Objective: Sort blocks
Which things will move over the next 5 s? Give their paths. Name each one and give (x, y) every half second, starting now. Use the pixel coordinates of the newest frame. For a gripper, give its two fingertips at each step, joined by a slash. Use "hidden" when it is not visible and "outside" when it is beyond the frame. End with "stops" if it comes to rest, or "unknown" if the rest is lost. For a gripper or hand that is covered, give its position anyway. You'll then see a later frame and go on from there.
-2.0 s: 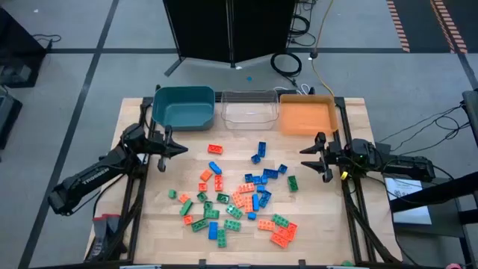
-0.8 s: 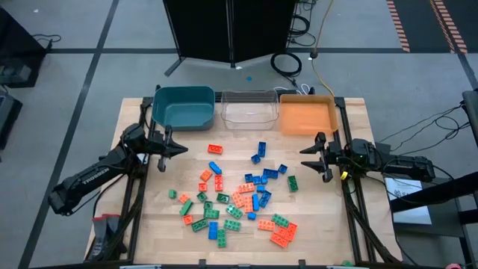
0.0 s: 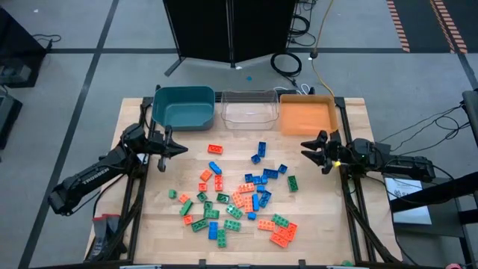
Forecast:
robot's left gripper: (188, 151)/(188, 151) (188, 143)/(188, 144) (176, 135)/(176, 135) (171, 134)/(171, 134) (156, 112)/(156, 112) (167, 103)/(167, 103) (206, 137)/(206, 137) (186, 159)/(187, 159) (175, 176)/(178, 178) (168, 186)/(177, 188) (169, 191)/(178, 193)
robot's right gripper: (301, 151)/(301, 144) (302, 146)/(301, 141) (302, 146)/(301, 141) (302, 146)/(301, 141) (317, 132)/(314, 126) (342, 122)/(340, 111) (314, 124)/(316, 113) (310, 130)/(313, 120) (306, 135)/(308, 125) (303, 138)/(306, 127) (302, 139)/(305, 128)

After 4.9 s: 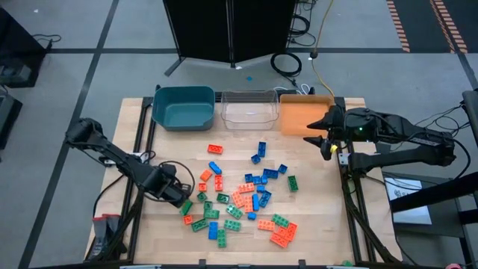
robot's left gripper: (167, 190)/(177, 192) (166, 192)/(175, 193) (167, 194)/(177, 195) (172, 193)/(176, 194) (188, 187)/(192, 187) (198, 140)/(202, 140) (181, 109)/(185, 109) (182, 109)/(187, 110) (184, 107)/(192, 110) (203, 119)/(209, 125) (191, 177)/(195, 185)

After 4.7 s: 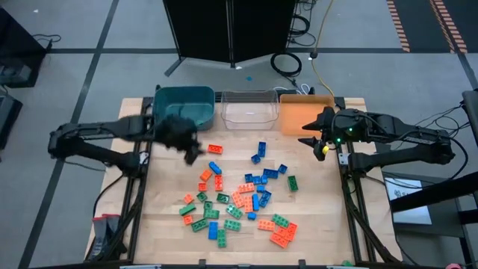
long green brick: (187, 209) hidden hidden hidden hidden hidden hidden hidden hidden hidden (186, 111)
small red-orange brick: (188, 220) hidden hidden hidden (181, 229) stops
robot's left gripper: (202, 147)/(206, 155) (188, 192)/(193, 200) (185, 204)/(190, 213) (188, 207)/(193, 216) (190, 210)/(193, 214) (199, 168)/(202, 170) (185, 105)/(189, 107) (184, 97)/(187, 98) (184, 105)/(189, 106) (188, 97)/(197, 100) (205, 124)/(209, 133)

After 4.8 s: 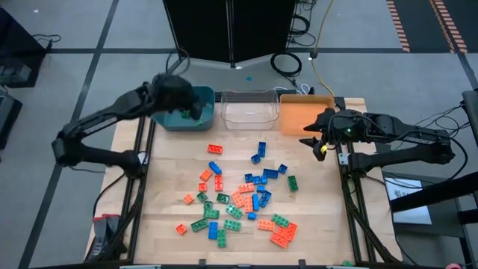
medium dark green brick: (223, 198) (223, 198) (223, 198) (223, 198) hidden hidden hidden hidden hidden hidden (200, 117)
robot's left gripper: (200, 99)/(207, 105) (215, 153)/(216, 165) (225, 179)/(223, 190) (225, 190)/(223, 201) (225, 196)/(223, 207) (223, 200)/(222, 206) (224, 193)/(223, 199) (218, 138)/(220, 145) (186, 87)/(192, 89) (195, 101)/(201, 103) (195, 102)/(204, 106)
robot's right gripper: (298, 141)/(302, 130) (295, 143)/(298, 132) (291, 145)/(295, 134) stops

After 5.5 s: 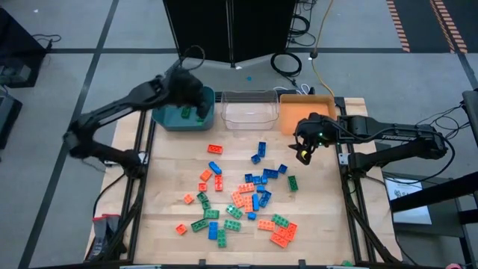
square dark green brick: (202, 197) (202, 197) (202, 197) hidden hidden hidden hidden hidden (214, 194) stops
robot's left gripper: (205, 97)/(212, 105) (197, 153)/(203, 163) (195, 179)/(204, 186) (194, 194)/(204, 201) (200, 196)/(209, 204) (204, 201)/(210, 206) (213, 200)/(213, 200) (215, 189)/(215, 189) (194, 114)/(194, 114) (185, 94)/(185, 94) (188, 98)/(192, 101)

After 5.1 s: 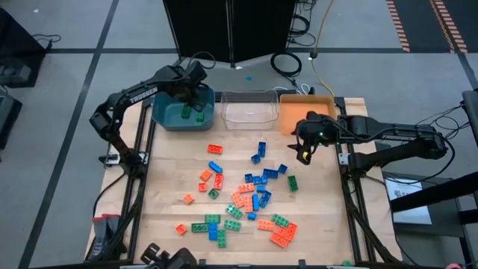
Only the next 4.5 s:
square green brick: hidden hidden hidden (197, 100) (199, 99) (200, 99) (201, 98) (202, 102) (203, 107) (204, 111)
robot's left gripper: (187, 98)/(192, 102) (195, 98)/(204, 103) (189, 92)/(198, 97) (185, 94)/(193, 99) (187, 93)/(195, 98) (188, 93)/(197, 98) (190, 93)/(198, 98) (187, 92)/(195, 99) (181, 101)/(189, 108) (193, 142)/(198, 151)
robot's right gripper: (287, 146)/(290, 134) (264, 120)/(270, 109) (216, 105)/(220, 95) (206, 104)/(210, 94) (204, 94)/(209, 84) (201, 96)/(206, 87) (200, 100)/(204, 91) (201, 100)/(206, 93) (210, 107)/(211, 97) (279, 133)/(277, 121)

